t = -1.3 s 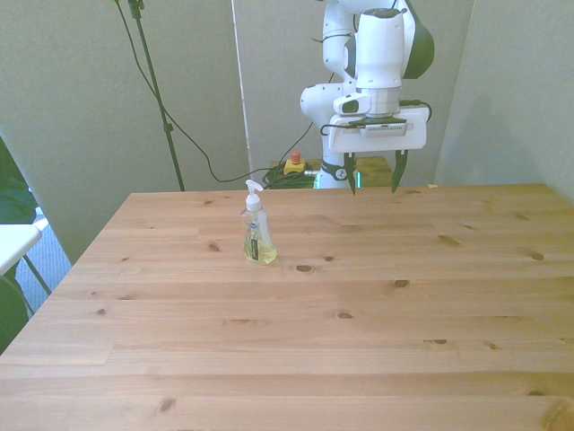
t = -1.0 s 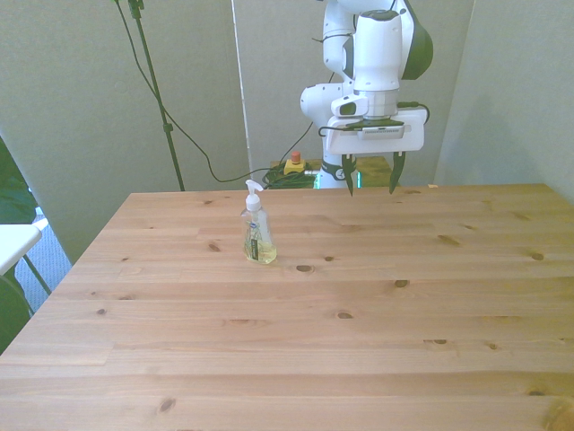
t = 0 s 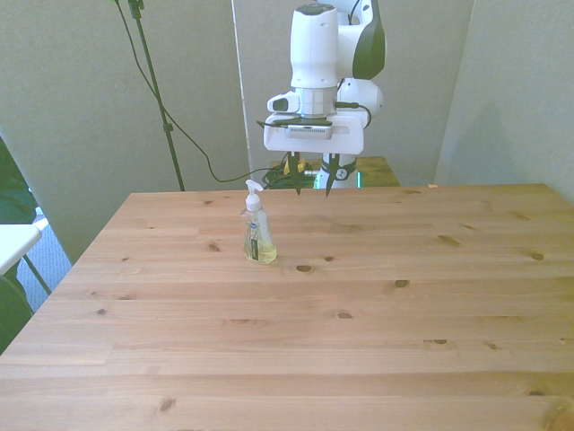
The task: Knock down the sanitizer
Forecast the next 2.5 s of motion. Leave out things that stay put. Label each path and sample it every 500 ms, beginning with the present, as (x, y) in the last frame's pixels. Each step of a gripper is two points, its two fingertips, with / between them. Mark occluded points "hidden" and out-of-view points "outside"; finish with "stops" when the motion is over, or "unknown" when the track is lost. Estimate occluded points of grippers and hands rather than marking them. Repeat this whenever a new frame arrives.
clear sanitizer pump bottle: (257, 230) (257, 230) (257, 230) (239, 275) (232, 294) (232, 294)
gripper: (298, 189)/(326, 191) (281, 202)/(294, 204) (263, 217)/(264, 218) (250, 240)/(250, 240) (232, 259)/(232, 259) (237, 249)/(240, 250)

